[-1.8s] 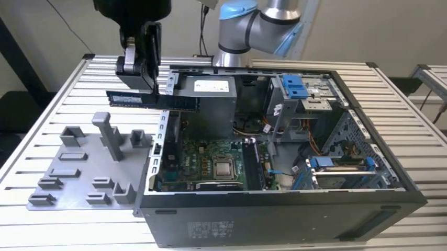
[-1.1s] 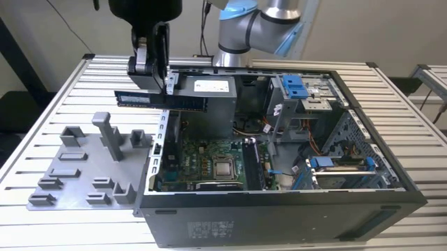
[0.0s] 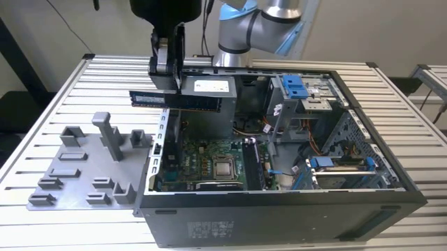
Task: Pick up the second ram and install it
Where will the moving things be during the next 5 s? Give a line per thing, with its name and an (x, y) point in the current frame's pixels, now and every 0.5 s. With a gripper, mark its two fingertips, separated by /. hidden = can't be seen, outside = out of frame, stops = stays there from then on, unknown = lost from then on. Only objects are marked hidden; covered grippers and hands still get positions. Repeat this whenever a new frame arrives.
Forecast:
dark blue RAM stick: (175, 101) (181, 101) (187, 101) (192, 101) (197, 101) (202, 101) (207, 101) (212, 102) (217, 102) (222, 102) (226, 102)
gripper: (175, 101)/(175, 103) (181, 101)/(181, 103) (186, 101)/(186, 103) (192, 101)/(191, 103) (196, 101)/(196, 103) (201, 101)/(201, 103) (206, 101)/(206, 103) (211, 101)/(211, 103) (215, 101)/(215, 103) (219, 101)/(220, 103) (224, 101)/(224, 103)

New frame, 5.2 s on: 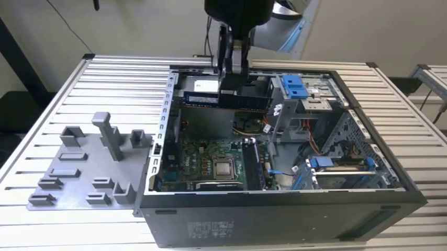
dark blue RAM stick: (228, 102) (232, 102) (236, 102) (241, 102) (245, 102) (248, 100) (250, 98) (253, 95) (256, 93) (260, 91) (262, 89)
gripper: (225, 101)/(226, 103) (230, 101)/(231, 103) (235, 101)/(236, 103) (240, 101)/(240, 103) (243, 101)/(243, 103) (244, 101)/(245, 103) (248, 100)/(248, 102) (251, 95)/(251, 97) (253, 92)/(253, 94) (256, 89)/(256, 91) (261, 88)/(262, 90)

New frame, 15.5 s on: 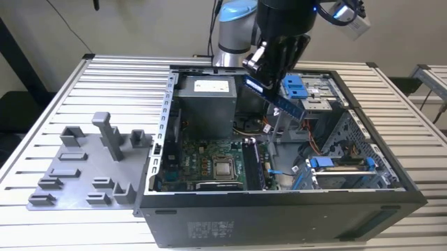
dark blue RAM stick: (273, 98) (273, 98) (273, 99) (273, 100) (273, 100) (273, 102) (273, 104) (272, 105) (272, 107) stops
gripper: (271, 95)/(269, 96) (271, 96)/(269, 97) (271, 96)/(270, 97) (272, 96)/(270, 97) (272, 97)/(270, 98) (271, 99)/(270, 100) (271, 100)/(269, 101) (271, 101)/(269, 102) (270, 103)/(268, 104) stops

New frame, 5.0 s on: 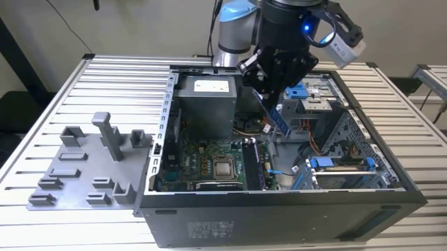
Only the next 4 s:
dark blue RAM stick: (271, 110) (271, 112) (271, 113) (270, 116) (270, 117) (270, 118) stops
gripper: (270, 106)/(268, 107) (270, 108)/(267, 108) (269, 110)/(267, 110) (269, 111)/(267, 111) (268, 113)/(266, 113) stops

